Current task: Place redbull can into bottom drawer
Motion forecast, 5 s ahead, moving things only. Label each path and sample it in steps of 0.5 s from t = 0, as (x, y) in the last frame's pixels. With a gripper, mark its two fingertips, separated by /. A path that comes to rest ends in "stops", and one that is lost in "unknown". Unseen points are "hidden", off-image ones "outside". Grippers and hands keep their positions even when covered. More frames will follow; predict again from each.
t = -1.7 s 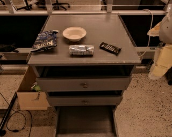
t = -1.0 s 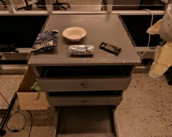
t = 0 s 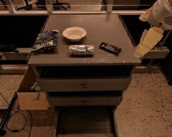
robot gripper with yellow fingers: (137, 56)/(136, 49) (128, 53)/(128, 47) (123, 51)/(122, 46) (118, 49)/(118, 44) (114, 47)/(114, 43) (102, 47)/(102, 43) (91, 48)/(91, 44) (89, 49)/(89, 46) (89, 52)/(89, 48) (89, 54)/(89, 48) (88, 54)/(88, 48)

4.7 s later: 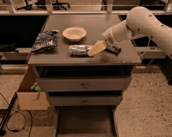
silver redbull can: (81, 50) (81, 50) (81, 50) (81, 49) (81, 48) (81, 47) (82, 47) (86, 47) (94, 47) (103, 49) (107, 49)
robot gripper with yellow fingers: (89, 55)/(89, 49) (88, 54)/(88, 48) (86, 54)/(87, 48) (85, 53)/(86, 47) (85, 52)/(87, 46) (86, 51)/(87, 45) (88, 51)/(89, 45) (92, 51)/(93, 45) (101, 51)/(102, 45) (111, 53)/(112, 47) (115, 54)/(116, 48)

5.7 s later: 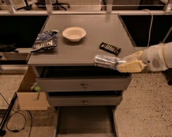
silver redbull can: (110, 63) (114, 78) (118, 85) (110, 92) (99, 107) (97, 113) (96, 118) (97, 115) (99, 112) (97, 111) (93, 111)
robot gripper with yellow fingers: (118, 68)/(121, 60) (123, 86)/(127, 75) (126, 93)/(132, 82) (117, 101)/(123, 91) (105, 117)/(112, 107) (103, 122)/(111, 112) (102, 127)/(109, 117) (102, 123)/(108, 114) (104, 118)/(109, 110) (102, 118)/(108, 110) (98, 116)/(103, 108)

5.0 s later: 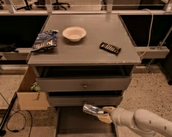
silver redbull can: (93, 111) (93, 110) (93, 110) (92, 114) (92, 118) (91, 118) (91, 117) (90, 118) (90, 120) (90, 121) (89, 121)
robot gripper with yellow fingers: (98, 116)/(103, 108) (98, 116)/(102, 108) (97, 115)/(102, 108) (96, 118)/(100, 111) (96, 122)/(100, 115) (95, 122)/(99, 115) (94, 121)/(98, 115) (94, 122)/(97, 116) (94, 123)/(97, 117) (93, 124)/(96, 118) (92, 124)/(95, 118)

